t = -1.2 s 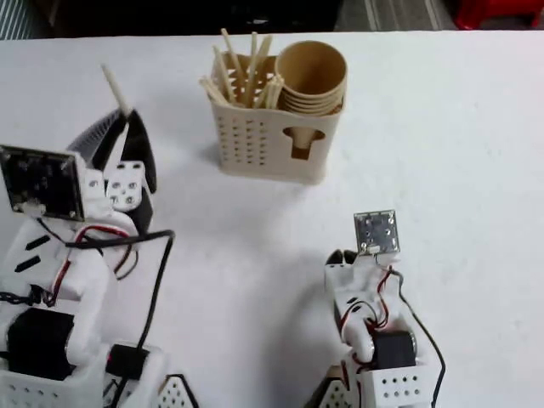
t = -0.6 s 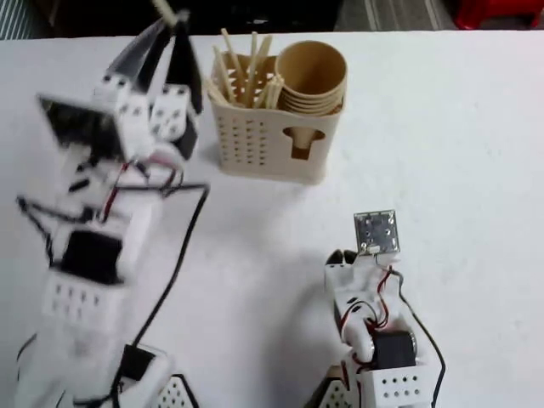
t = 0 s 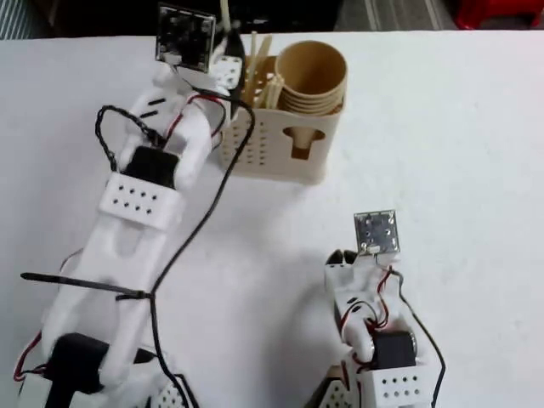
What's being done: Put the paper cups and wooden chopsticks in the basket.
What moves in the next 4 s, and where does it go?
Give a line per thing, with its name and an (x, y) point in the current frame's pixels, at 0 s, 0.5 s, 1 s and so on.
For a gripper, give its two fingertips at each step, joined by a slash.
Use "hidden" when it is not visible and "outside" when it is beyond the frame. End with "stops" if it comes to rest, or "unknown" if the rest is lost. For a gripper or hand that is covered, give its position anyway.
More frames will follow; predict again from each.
wooden chopstick: (228, 45) hidden (226, 104) stops
left gripper: (222, 29)/(234, 28) (213, 30)/(234, 33) (190, 71)/(197, 71) (163, 123)/(169, 123) (150, 165)/(155, 165) (151, 194)/(156, 194) (147, 220)/(152, 220) (145, 248)/(151, 248) (146, 261)/(152, 261)
right gripper: (338, 250)/(347, 250) (338, 250)/(347, 250) (338, 250)/(347, 250) (338, 250)/(344, 251) (337, 250)/(343, 251) (337, 250)/(343, 251) (337, 264)/(343, 265) (338, 277)/(343, 278) (338, 280)/(343, 281)

